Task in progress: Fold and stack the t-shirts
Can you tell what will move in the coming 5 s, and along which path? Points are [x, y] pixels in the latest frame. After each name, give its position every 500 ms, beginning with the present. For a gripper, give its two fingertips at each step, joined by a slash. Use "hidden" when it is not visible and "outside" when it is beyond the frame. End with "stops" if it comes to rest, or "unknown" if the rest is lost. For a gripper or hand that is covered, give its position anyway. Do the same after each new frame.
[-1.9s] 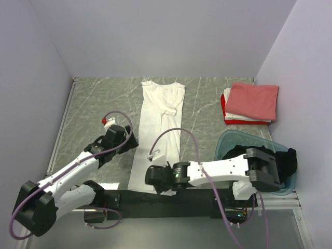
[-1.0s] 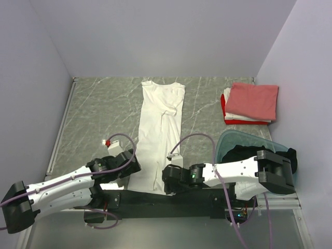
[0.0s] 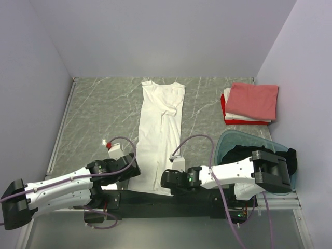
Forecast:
white t-shirt: [159, 139] [161, 140] [162, 140] [162, 140] [162, 140] [162, 140] [162, 140] [162, 141] [162, 143] [163, 136] [163, 130]
robot's left gripper: [122, 175]/[139, 170] [126, 184]/[141, 181] [132, 189]/[141, 188] [133, 193]/[142, 193] [136, 198]/[142, 197] [135, 196]/[141, 195] [138, 193]/[139, 193] [139, 193]/[139, 193] [140, 202]/[140, 202] [149, 182]/[149, 182] [147, 155]/[147, 155]
robot's right gripper: [172, 190]/[173, 190] [180, 190]/[180, 190] [182, 190]/[182, 190] [182, 190]/[182, 190] [182, 190]/[182, 190] [181, 190]/[181, 190] [181, 190]/[181, 190] [182, 190]/[182, 190] [184, 197]/[184, 197] [182, 178]/[182, 178] [178, 152]/[178, 152]

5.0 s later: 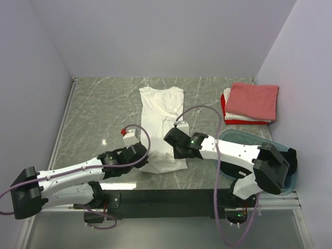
white t-shirt: [163, 131] [162, 126] [163, 122] [163, 121] [163, 120] [163, 120] [163, 120] [164, 129] [164, 134] stops
robot's left gripper: [147, 156]/[147, 156] [143, 135]/[143, 135] [144, 126]/[144, 126] [145, 122]/[145, 122] [137, 115]/[152, 112] [158, 136]/[173, 136] [162, 143]/[176, 143] [164, 151]/[178, 152] [161, 160]/[176, 162] [146, 162]/[162, 160] [142, 165]/[158, 163]
robot's right gripper: [178, 154]/[178, 154] [178, 133]/[178, 133] [179, 126]/[179, 126] [179, 123]/[179, 123] [177, 117]/[184, 117] [170, 125]/[176, 124] [165, 125]/[171, 124] [176, 121]/[183, 122] [185, 128]/[192, 128] [183, 154]/[191, 154] [187, 164]/[194, 164]

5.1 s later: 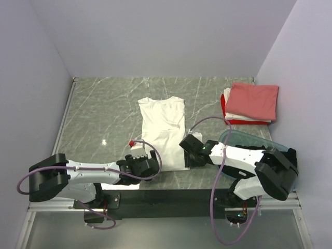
white t-shirt: [164, 134] [164, 134] [164, 134] [163, 135] [162, 135] [163, 135] [163, 136] [166, 146] [169, 158] [171, 163] [170, 156]
robot's left gripper: [141, 166]/[157, 163] [138, 167]/[154, 163] [138, 167]/[154, 163] [138, 167]/[150, 164] [138, 167]/[145, 165] [140, 166]/[143, 165] [145, 167]/[145, 167] [151, 176]/[151, 176] [155, 190]/[155, 190] [153, 202]/[153, 202] [152, 183]/[152, 183]
robot's right gripper: [187, 165]/[194, 165] [184, 167]/[191, 166] [183, 167]/[184, 167] [181, 168]/[181, 168] [180, 168]/[180, 168] [180, 168]/[180, 168] [181, 168]/[181, 168] [184, 180]/[184, 180] [189, 196]/[189, 196] [193, 200]/[193, 200] [191, 177]/[191, 177]

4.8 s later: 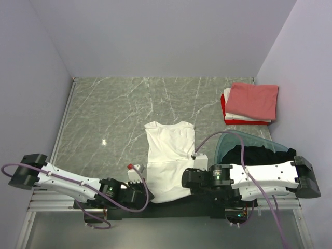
white t-shirt: [170, 162] [170, 149] [171, 142] [172, 137] [171, 135] [171, 133] stops
robot's left gripper: [153, 195]/[153, 195] [152, 168]/[152, 168] [152, 149]/[152, 149] [152, 135]/[152, 135] [151, 127]/[151, 127] [151, 121]/[151, 121] [147, 118]/[153, 117] [154, 118]/[169, 117] [164, 137]/[177, 136] [152, 129]/[167, 127] [143, 141]/[156, 135]
robot's right gripper: [192, 189]/[192, 189] [190, 164]/[190, 164] [190, 144]/[190, 144] [190, 129]/[190, 129] [188, 122]/[188, 122] [187, 116]/[187, 116] [184, 115]/[189, 115] [184, 114]/[192, 114] [181, 134]/[188, 134] [181, 139]/[188, 140] [181, 140]/[189, 140]

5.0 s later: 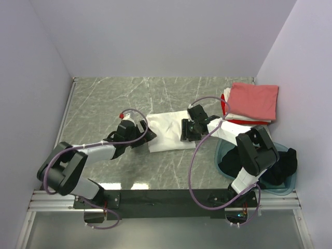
white t-shirt: [171, 132] [171, 131] [171, 131] [164, 127] [139, 114] [123, 109] [107, 105] [94, 101] [92, 100] [90, 100] [88, 100]
robot's left gripper: [143, 141]/[156, 135] [152, 137]/[162, 131] [160, 137]/[167, 134] [155, 131]/[155, 131] [126, 115]/[126, 115] [107, 110]/[107, 110] [93, 109]/[93, 109] [82, 105]/[82, 105] [65, 99]/[81, 98] [76, 71]/[95, 70] [103, 100]/[122, 96]
robot's right gripper: [181, 140]/[189, 140] [181, 140]/[189, 140] [180, 140]/[188, 141] [180, 140]/[188, 140] [177, 123]/[186, 123] [179, 123]/[187, 123] [179, 122]/[187, 122] [179, 123]/[186, 122] [178, 123]/[186, 123] [180, 125]/[188, 124] [186, 122]/[194, 121]

